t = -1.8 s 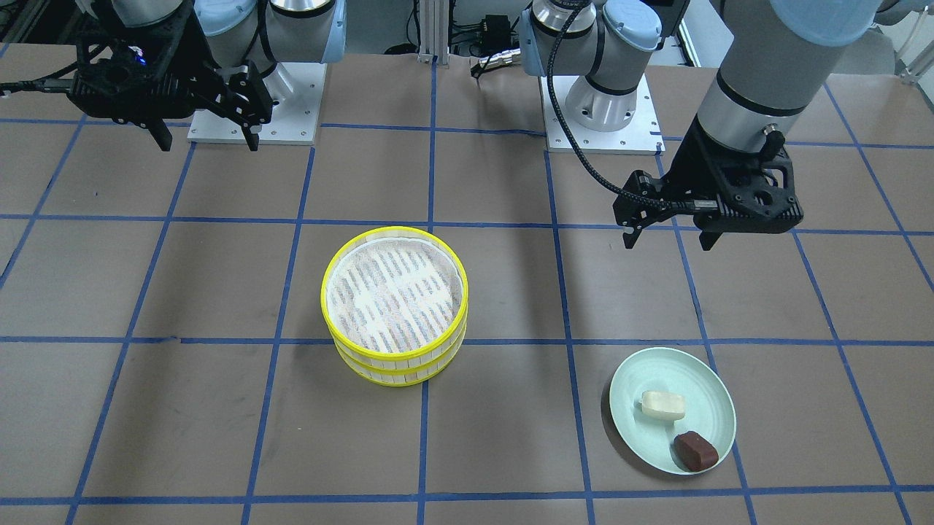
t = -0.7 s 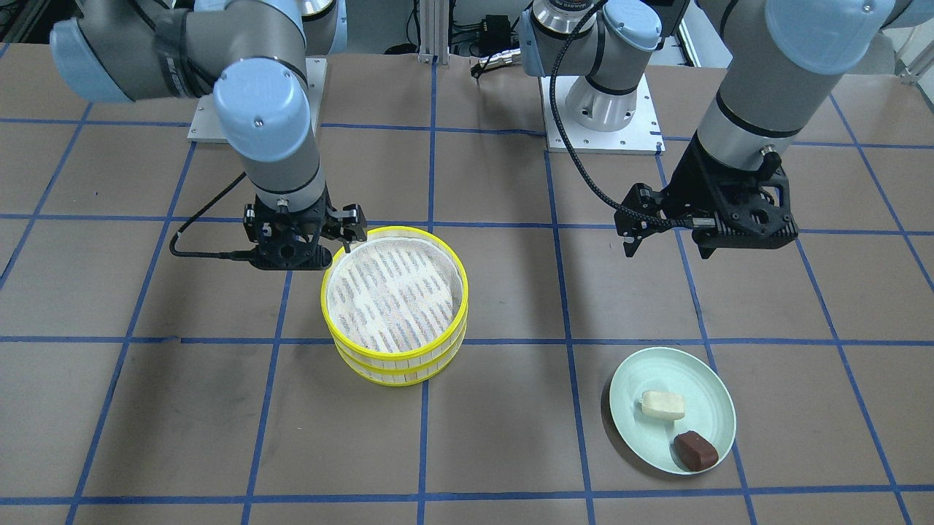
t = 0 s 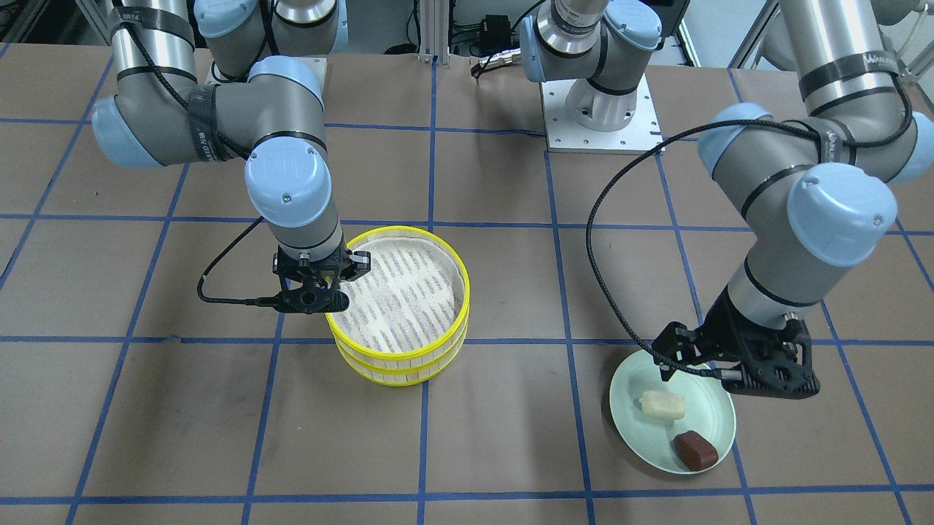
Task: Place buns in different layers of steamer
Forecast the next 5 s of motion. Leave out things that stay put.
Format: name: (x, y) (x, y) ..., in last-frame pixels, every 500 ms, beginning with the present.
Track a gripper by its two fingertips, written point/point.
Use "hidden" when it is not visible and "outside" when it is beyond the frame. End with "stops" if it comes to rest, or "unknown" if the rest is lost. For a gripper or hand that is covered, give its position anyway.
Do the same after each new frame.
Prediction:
yellow-rimmed steamer layer: (397, 299) (333, 286) (269, 274) (205, 261) (203, 261) (203, 261) (204, 260) (208, 259) (212, 258) (261, 264) (328, 271)
white bun: (663, 404) (664, 403) (664, 402) (665, 401) (618, 386) (569, 371) (469, 325) (438, 326) (414, 331) hidden hidden
robot's left gripper: (728, 378)/(663, 373) (718, 427)/(662, 418) (698, 416)/(653, 409) (677, 409)/(665, 407) (684, 407)/(678, 406) (605, 385)/(601, 385) (470, 335)/(466, 336) (411, 296)/(407, 296) (420, 292)/(386, 293) (521, 339)/(464, 338) (657, 380)/(597, 380)
robot's right gripper: (340, 282)/(323, 282) (307, 267)/(300, 267) (189, 266)/(183, 267) (130, 270)/(124, 271) (129, 270)/(123, 271) (131, 269)/(124, 271) (131, 269)/(125, 270) (133, 268)/(127, 270) (139, 266)/(133, 267) (175, 267)/(169, 267) (285, 263)/(280, 263)

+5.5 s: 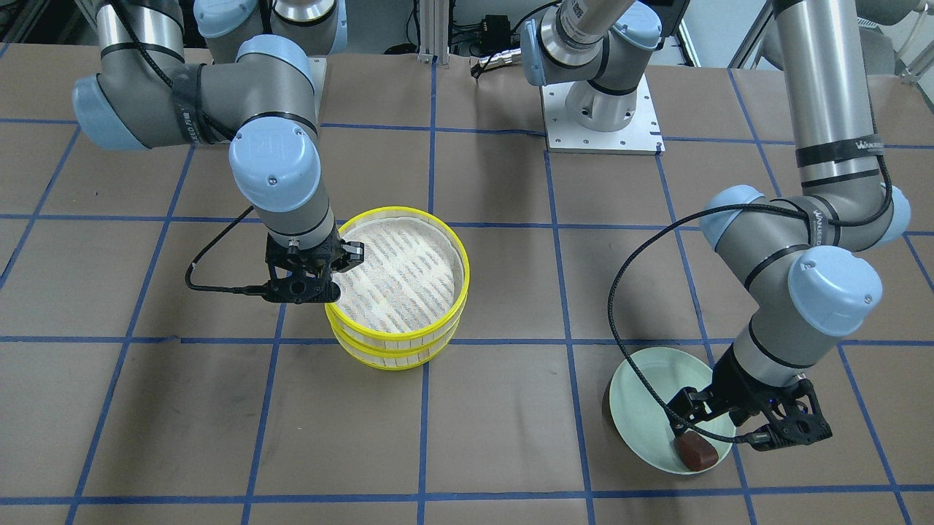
brown bun: (695, 451) (698, 452) (701, 453) (653, 432) (591, 405) (499, 352) (402, 294) (385, 289) (373, 288) (362, 287) (360, 287)
robot's left gripper: (728, 420)/(673, 429) (725, 442)/(676, 454) (703, 455)/(685, 460) (690, 447)/(682, 449) (606, 411)/(601, 414) (466, 345)/(460, 347) (395, 295)/(389, 296) (405, 276)/(372, 281) (425, 276)/(370, 284) (536, 288)/(477, 299) (709, 261)/(641, 267)
robot's right gripper: (329, 273)/(323, 273) (323, 280)/(318, 280) (328, 278)/(309, 278) (328, 232)/(260, 232) (285, 154)/(204, 153) (233, 155)/(150, 155) (235, 154)/(152, 154) (234, 154)/(152, 154) (236, 153)/(155, 153) stops

